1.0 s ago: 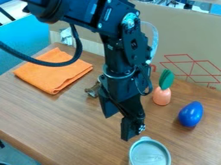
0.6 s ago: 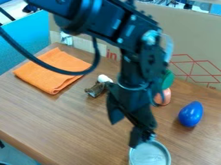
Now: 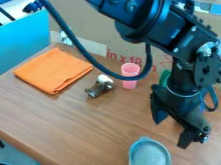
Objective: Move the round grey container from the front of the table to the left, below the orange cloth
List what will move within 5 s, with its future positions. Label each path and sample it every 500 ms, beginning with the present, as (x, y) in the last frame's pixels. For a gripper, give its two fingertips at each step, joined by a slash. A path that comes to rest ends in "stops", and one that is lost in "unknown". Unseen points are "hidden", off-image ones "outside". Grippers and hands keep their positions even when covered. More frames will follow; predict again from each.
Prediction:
round grey container: (150, 158) (150, 158) (150, 158) (150, 158) (139, 156) (110, 150) (82, 145) (62, 136) (55, 129) (52, 127) (52, 127)
black robot gripper: (157, 123)/(182, 147) (173, 145)/(203, 162) (173, 164)/(203, 164) (162, 164)/(192, 164) (141, 160)/(169, 164) (108, 153)/(133, 164) (74, 146)/(97, 163) (52, 137)/(73, 156) (42, 126)/(63, 143) (37, 114)/(59, 129) (39, 104)/(63, 119)

